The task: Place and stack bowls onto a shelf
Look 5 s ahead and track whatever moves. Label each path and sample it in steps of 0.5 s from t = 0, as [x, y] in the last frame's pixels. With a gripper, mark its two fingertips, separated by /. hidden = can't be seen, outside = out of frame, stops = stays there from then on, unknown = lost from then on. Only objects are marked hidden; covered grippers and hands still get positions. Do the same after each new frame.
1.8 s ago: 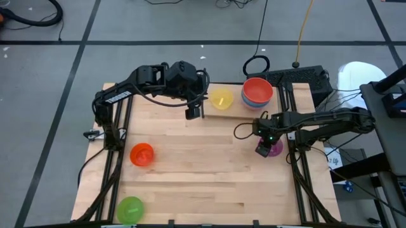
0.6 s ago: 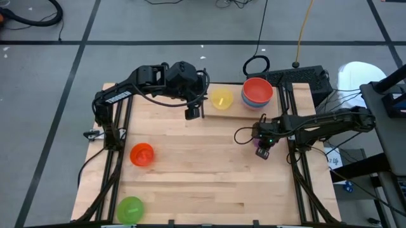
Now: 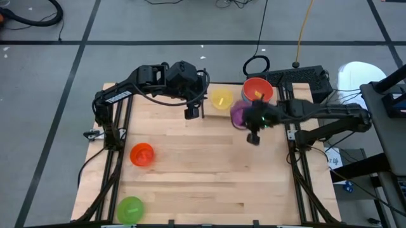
purple bowl: [242, 113] [223, 88] [222, 89] [222, 92] [222, 94] stops
robot's left gripper: [207, 94]/[207, 98] [206, 92]/[206, 96] [195, 83]/[196, 87] [190, 78]/[191, 82] [190, 78]/[191, 82] [190, 78]/[191, 83] [190, 78]/[191, 83] [181, 86]/[182, 89] [179, 101]/[181, 104] [168, 131]/[171, 134] [151, 145]/[154, 147]
robot's right gripper: [241, 126]/[241, 126] [223, 100]/[223, 100] [221, 95]/[221, 95] [221, 102]/[221, 102] [219, 104]/[220, 102] [216, 101]/[216, 95] [215, 104]/[214, 98] [217, 99]/[217, 93] [231, 98]/[232, 90] [243, 103]/[243, 95] [243, 109]/[243, 101]

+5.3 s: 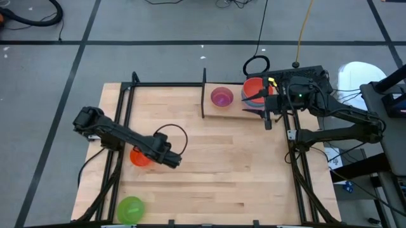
orange bowl: [141, 154] [141, 155] [141, 155] [147, 145] [166, 103] [192, 78] [215, 80] [220, 87] [220, 95] stops
robot's left gripper: [154, 152]/[157, 154] [151, 156]/[154, 157] [150, 158]/[153, 159] [156, 155]/[156, 155] [176, 116]/[176, 116] [199, 86]/[199, 86] [220, 95]/[220, 95] [224, 98]/[224, 98] [222, 106]/[222, 106] [223, 103]/[223, 106] [219, 101]/[220, 106]
robot's right gripper: [243, 109]/[243, 101] [243, 109]/[243, 101] [243, 109]/[243, 101] [243, 109]/[243, 101] [250, 102]/[251, 94] [256, 97]/[257, 89] stops

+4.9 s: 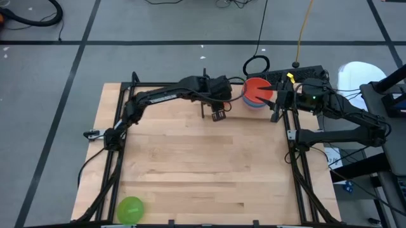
green bowl: [130, 210] [130, 210] [130, 210] [130, 210] hidden hidden hidden [154, 165] [173, 133] [196, 102] [213, 84]
robot's left gripper: [222, 101]/[223, 105] [195, 114]/[198, 119] [189, 149]/[193, 153] [157, 189]/[162, 191] [140, 213]/[146, 214] [140, 219]/[145, 220] [141, 212]/[143, 213] [156, 194]/[156, 194] [180, 146]/[180, 146] [203, 98]/[203, 98] [221, 78]/[221, 78]
robot's right gripper: [256, 96]/[258, 89] [256, 96]/[258, 89] [256, 96]/[258, 89] [256, 96]/[258, 89] [256, 96]/[258, 89] [256, 95]/[258, 87] [256, 95]/[258, 87] [256, 95]/[258, 87] [259, 91]/[262, 84] [269, 87]/[273, 80] [273, 81]/[278, 74]

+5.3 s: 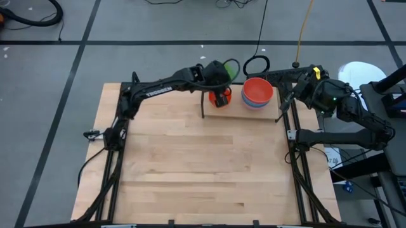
green bowl: [223, 73] hidden hidden hidden hidden hidden hidden hidden [219, 98] stops
robot's left gripper: [227, 86]/[227, 86] [225, 99]/[225, 99] [223, 105]/[223, 106] [224, 102]/[225, 104] [224, 100]/[225, 102] [224, 101]/[224, 102] [223, 100]/[224, 103] [226, 95]/[227, 99] [213, 83]/[214, 84] [191, 80]/[191, 80] [187, 82]/[187, 82]
robot's right gripper: [273, 81]/[278, 74] [273, 81]/[278, 74] [273, 81]/[278, 74] [273, 81]/[278, 74] [272, 82]/[277, 76] [272, 82]/[277, 76] [272, 82]/[277, 76] [272, 82]/[277, 76] [277, 81]/[280, 78] [275, 99]/[275, 99] [274, 116]/[274, 116]

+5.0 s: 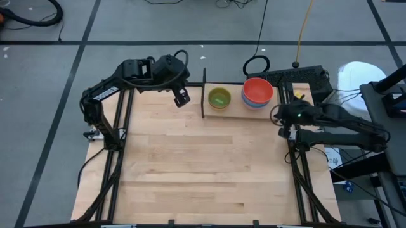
robot's left gripper: [187, 82]/[187, 82] [186, 82]/[186, 83] [186, 83]/[186, 83] [185, 84]/[185, 84] [184, 84]/[184, 84] [183, 85]/[183, 85] [179, 87]/[179, 87] [166, 83]/[166, 83] [136, 78]/[136, 78] [108, 92]/[108, 92] [93, 102]/[93, 102]
robot's right gripper: [274, 116]/[274, 116] [280, 109]/[280, 109] [287, 102]/[287, 102] [281, 101]/[281, 101] [276, 113]/[276, 113] [284, 107]/[284, 107] [277, 105]/[277, 105] [282, 95]/[282, 95] [293, 94]/[293, 94] [308, 97]/[308, 97] [313, 108]/[313, 108]

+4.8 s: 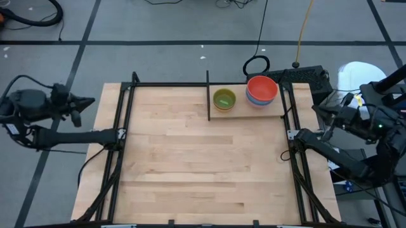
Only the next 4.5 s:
robot's left gripper: [98, 99]/[98, 99] [88, 107]/[88, 108] [88, 117]/[88, 117] [109, 116]/[109, 117] [130, 113]/[130, 113] [145, 108]/[145, 108] [154, 111]/[154, 112] [157, 114]/[157, 114] [160, 117]/[160, 117] [161, 118]/[161, 119]
robot's right gripper: [311, 104]/[311, 104] [323, 114]/[323, 114] [320, 117]/[320, 117] [302, 120]/[302, 120] [283, 114]/[283, 114] [273, 106]/[273, 106] [261, 110]/[261, 110] [257, 114]/[257, 114] stops

